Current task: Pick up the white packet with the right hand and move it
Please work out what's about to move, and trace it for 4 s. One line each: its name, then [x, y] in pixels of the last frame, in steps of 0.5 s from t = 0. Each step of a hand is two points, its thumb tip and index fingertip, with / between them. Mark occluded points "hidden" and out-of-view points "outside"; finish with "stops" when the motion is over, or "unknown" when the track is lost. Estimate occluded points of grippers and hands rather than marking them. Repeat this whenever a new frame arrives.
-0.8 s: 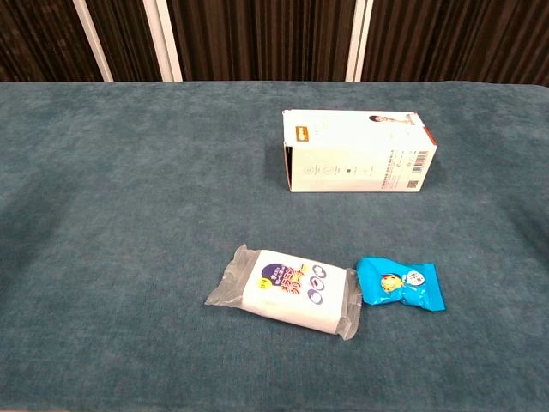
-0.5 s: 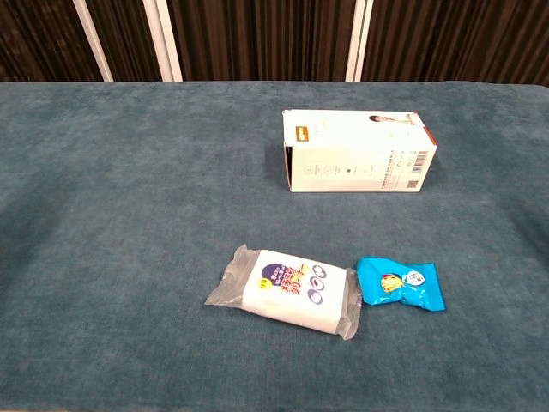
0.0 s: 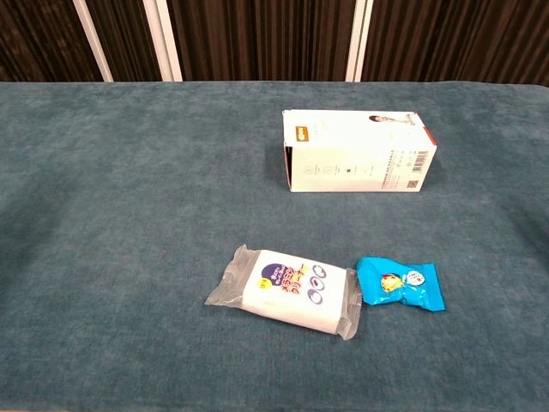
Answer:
white sponge packet in clear wrap: [290, 291] [290, 291] [290, 291] [290, 291] [290, 291] [287, 290] [278, 260] [295, 144] [345, 36]
five-fingered robot hand: outside outside outside [403, 322]/[337, 225] [335, 341]/[277, 242] [311, 331]/[265, 249] [291, 284]/[270, 222] [306, 158]/[295, 106] [347, 19]/[333, 7]

